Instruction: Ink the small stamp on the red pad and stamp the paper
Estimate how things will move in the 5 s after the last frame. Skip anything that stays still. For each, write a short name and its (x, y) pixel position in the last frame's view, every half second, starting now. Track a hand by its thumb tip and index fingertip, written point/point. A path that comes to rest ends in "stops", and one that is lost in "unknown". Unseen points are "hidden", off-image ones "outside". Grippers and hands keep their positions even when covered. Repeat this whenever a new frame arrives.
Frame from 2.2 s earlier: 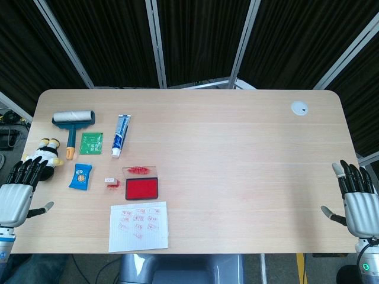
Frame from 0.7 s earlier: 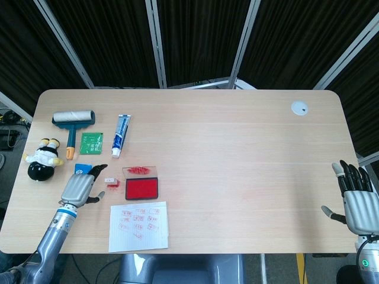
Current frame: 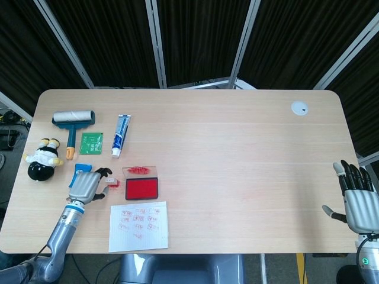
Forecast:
small white and red stamp: (111, 182) (111, 182) (111, 182) (111, 182) (111, 183) (119, 186) (129, 189) (136, 188) stops
left robot hand: (108, 188)/(112, 173) (110, 186)/(113, 175) (111, 185)/(113, 176) (111, 184)/(112, 177) (112, 184)/(111, 179) (120, 188)/(120, 182) (129, 192)/(130, 185) (136, 190)/(137, 183) stops
right robot hand: (323, 206)/(335, 163) (324, 205)/(336, 163) (325, 205)/(336, 162) (325, 205)/(337, 162) (325, 205)/(337, 162) (325, 204)/(338, 162) (326, 204)/(339, 161) (328, 203)/(341, 161) stops

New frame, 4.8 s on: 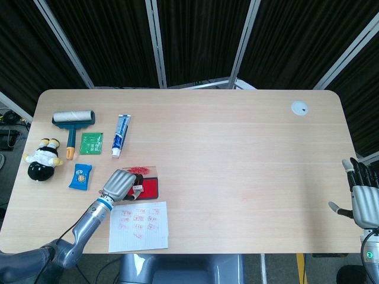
small white and red stamp: (138, 189) (137, 188) (131, 198) (144, 228) (153, 239) (155, 239) (155, 239) (155, 239) (155, 239) (154, 237) (144, 234)
left robot hand: (139, 191)/(140, 185) (138, 191)/(139, 183) (131, 201)/(134, 193) (144, 231)/(149, 225) (153, 242)/(158, 237) (155, 242)/(160, 237) (156, 242)/(160, 237) (156, 242)/(160, 237) (156, 242)/(160, 237) (154, 240)/(159, 235) (144, 238)/(148, 232)

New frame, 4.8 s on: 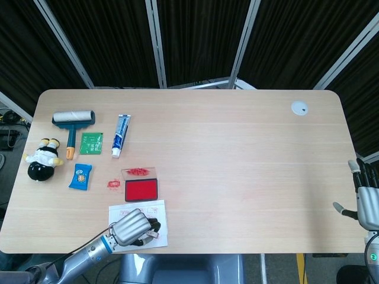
small white and red stamp: (152, 234) (133, 235) (120, 240) (125, 241) (126, 241) (126, 241) (126, 241) (124, 240) (115, 212) (106, 190) (102, 184)
left robot hand: (152, 237)/(156, 231) (133, 239)/(137, 233) (120, 243)/(124, 238) (124, 244)/(129, 238) (125, 244)/(129, 239) (126, 244)/(130, 239) (126, 244)/(130, 239) (124, 243)/(129, 238) (116, 215)/(118, 209) (107, 194)/(107, 186) (102, 187)/(101, 179)

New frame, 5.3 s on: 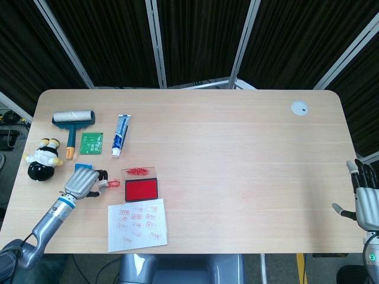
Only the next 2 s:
left robot hand: (104, 187)/(104, 180) (110, 188)/(110, 181) (111, 189)/(112, 181) (104, 191)/(108, 177) (89, 191)/(96, 166)

